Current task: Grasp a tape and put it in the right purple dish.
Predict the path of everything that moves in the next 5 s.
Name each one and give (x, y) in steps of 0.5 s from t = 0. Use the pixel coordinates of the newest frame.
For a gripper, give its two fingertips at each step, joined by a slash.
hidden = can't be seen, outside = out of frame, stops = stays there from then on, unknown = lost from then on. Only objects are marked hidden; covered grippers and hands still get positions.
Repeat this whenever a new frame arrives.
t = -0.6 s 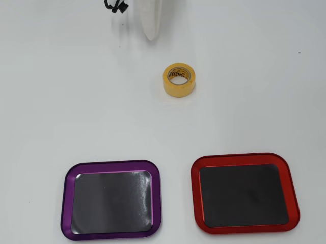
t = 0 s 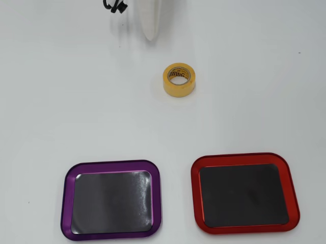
yellow tape roll: (179, 80) (179, 80) (179, 80) (179, 80) (179, 80) (180, 79) (178, 68) (174, 52) (169, 36) (153, 74) (136, 125)
gripper: (151, 35)/(151, 35) (144, 21)/(144, 21) (193, 25)/(193, 26) (192, 49)/(200, 58) (173, 57)/(180, 66) (175, 62)/(181, 71) (175, 62)/(176, 62) (175, 14)/(175, 14) (157, 29)/(157, 29) (140, 77)/(140, 77) (125, 141)/(125, 141)

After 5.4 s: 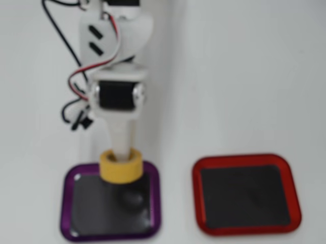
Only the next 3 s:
yellow tape roll: (121, 166) (122, 205) stops
gripper: (126, 160)/(126, 160) (132, 152)/(128, 163) (127, 56)/(115, 66) (146, 14)/(138, 18) (153, 32)/(147, 38) (154, 34)/(154, 34) (154, 34)/(154, 34)

